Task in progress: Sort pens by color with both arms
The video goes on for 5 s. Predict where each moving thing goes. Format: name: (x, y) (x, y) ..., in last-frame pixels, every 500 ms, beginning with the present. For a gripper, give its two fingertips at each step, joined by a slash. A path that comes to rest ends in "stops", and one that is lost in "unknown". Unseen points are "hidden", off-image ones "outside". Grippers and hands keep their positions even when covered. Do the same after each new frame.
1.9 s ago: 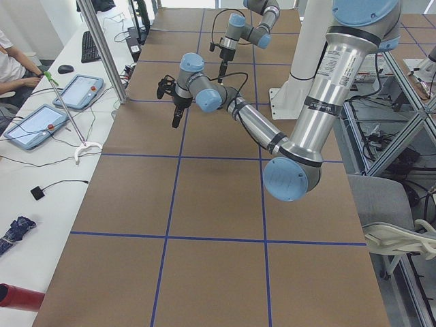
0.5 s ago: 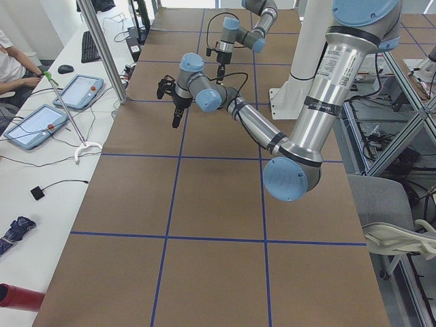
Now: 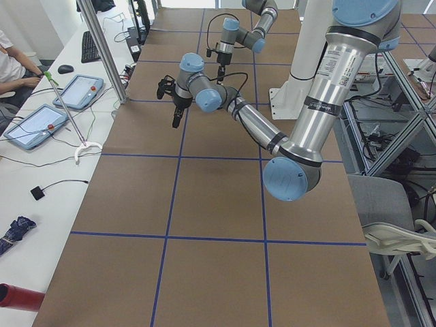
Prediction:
robot's right gripper: (218, 88)/(218, 86) (219, 87)/(219, 87) (220, 88)/(219, 86) (221, 89)/(220, 86) (221, 88)/(221, 87) (221, 84)/(221, 83) (222, 71)/(221, 70) (213, 64)/(213, 63) (194, 68)/(195, 68) (181, 81)/(182, 81) (179, 88)/(181, 87)

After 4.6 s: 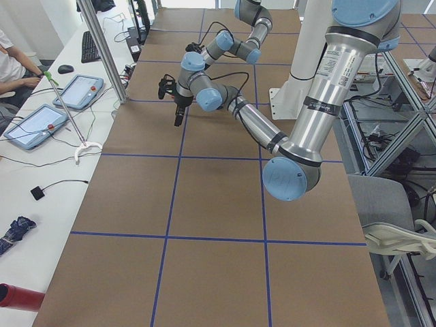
green highlighter pen: hidden hidden (176, 95) (176, 96) (176, 98) (178, 101) (180, 105) (183, 108) stops
robot's left gripper: (177, 125)/(179, 110) (177, 125)/(179, 109) (177, 125)/(180, 110) (177, 125)/(179, 110) (177, 125)/(180, 110) (177, 125)/(179, 110) (177, 125)/(179, 110) (177, 125)/(179, 109) (177, 125)/(179, 110) (180, 121)/(180, 106) (195, 106)/(193, 91)
robot's right gripper: (180, 83)/(182, 82) (180, 89)/(181, 88) (181, 92)/(182, 91) (181, 94)/(182, 93) (181, 95)/(182, 94) (181, 96)/(182, 95) (182, 97)/(183, 95) (182, 98)/(184, 94) (188, 89)/(189, 85) (194, 62)/(196, 59) (196, 50)/(199, 45)

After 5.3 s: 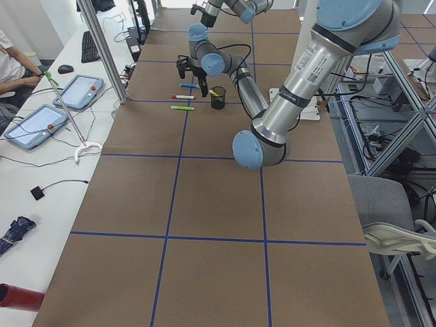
yellow highlighter pen: (217, 96) (217, 96) (217, 96) (217, 96) (217, 96) (217, 96) (217, 96) (217, 96) (216, 92) (214, 85) (212, 77)
robot's left gripper: (204, 97)/(201, 83) (206, 91)/(203, 80) (209, 91)/(207, 81) (208, 94)/(206, 84) (212, 93)/(210, 85) (212, 93)/(210, 86) (212, 94)/(210, 87) (212, 94)/(210, 88) (213, 94)/(212, 90) (212, 89)/(211, 87) (209, 75)/(209, 73)

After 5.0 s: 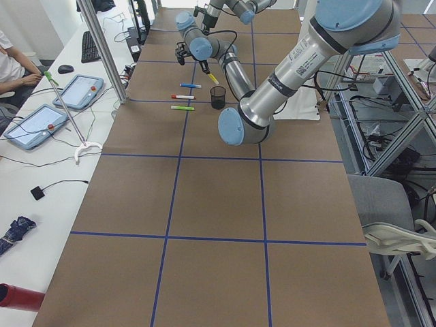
yellow highlighter pen: (212, 77) (193, 72) (179, 78) (166, 85) (167, 94) (167, 103) (167, 106) (167, 109) (169, 111) (173, 111) (177, 111)
robot's left gripper: (209, 74)/(208, 72) (192, 67)/(192, 64) (175, 75)/(174, 72) (171, 82)/(171, 79) (170, 96)/(169, 93) (173, 100)/(173, 97) (174, 103)/(175, 101) (171, 105)/(171, 103) (171, 112)/(172, 109) (173, 111)/(174, 107) (176, 113)/(179, 100)

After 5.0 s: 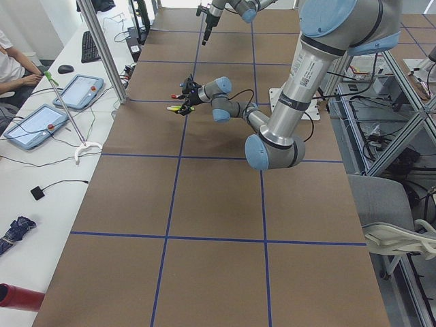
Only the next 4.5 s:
robot's left gripper: (176, 112)/(179, 99) (176, 113)/(180, 100) (165, 126)/(170, 112) (158, 149)/(164, 135) (174, 177)/(180, 159) (180, 187)/(184, 166) (180, 192)/(183, 172) (181, 199)/(183, 178) (181, 204)/(183, 183) (181, 206)/(183, 184)
robot's right gripper: (203, 45)/(205, 38) (202, 44)/(204, 37) (198, 38)/(199, 30) (193, 27)/(193, 21) (194, 20)/(194, 15) (197, 18)/(197, 13) (198, 18)/(198, 12) (200, 17)/(200, 12) stops

